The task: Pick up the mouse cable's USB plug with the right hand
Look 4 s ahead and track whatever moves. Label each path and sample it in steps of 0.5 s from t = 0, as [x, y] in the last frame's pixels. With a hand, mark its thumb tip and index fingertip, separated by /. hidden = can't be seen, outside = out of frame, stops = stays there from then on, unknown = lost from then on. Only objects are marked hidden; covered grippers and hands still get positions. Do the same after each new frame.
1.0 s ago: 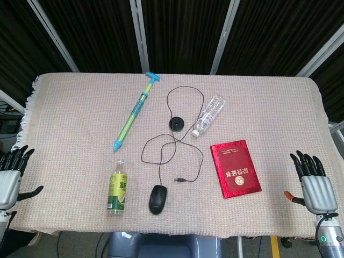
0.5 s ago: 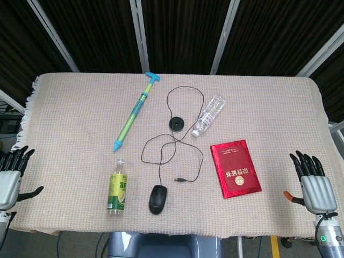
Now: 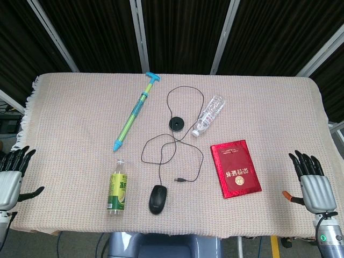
black USB plug of the mouse cable: [180, 180] [180, 180] [180, 180] [180, 180] [180, 180] [180, 180] [180, 180] [177, 179] [181, 163]
right robot hand: [283, 192]/[289, 154] [256, 186]/[259, 156] [215, 185]/[216, 165] [184, 185]/[185, 172] [179, 185]/[180, 173] [181, 184]/[184, 176] [181, 182]/[183, 177] [178, 181]/[180, 178] [182, 166]/[184, 163]

